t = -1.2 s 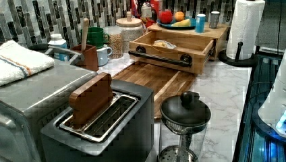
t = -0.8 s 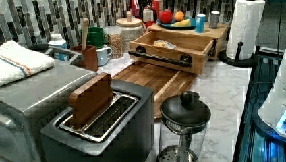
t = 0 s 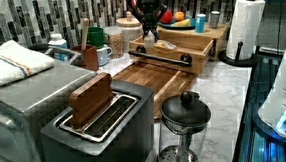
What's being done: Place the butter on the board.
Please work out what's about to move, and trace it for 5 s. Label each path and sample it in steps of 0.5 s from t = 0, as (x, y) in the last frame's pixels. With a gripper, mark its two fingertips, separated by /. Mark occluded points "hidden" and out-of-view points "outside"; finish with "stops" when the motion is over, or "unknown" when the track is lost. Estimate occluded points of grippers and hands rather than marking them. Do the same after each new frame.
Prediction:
pale stick of butter: (149, 40) (159, 58) (162, 71) (155, 82) (152, 90) (154, 91) stops
black robot gripper: (144, 39)/(156, 41) (154, 56)/(166, 58) (156, 70)/(169, 72) (149, 80)/(162, 83) (145, 88)/(159, 92) (142, 87)/(163, 92) (139, 85)/(166, 91) stops

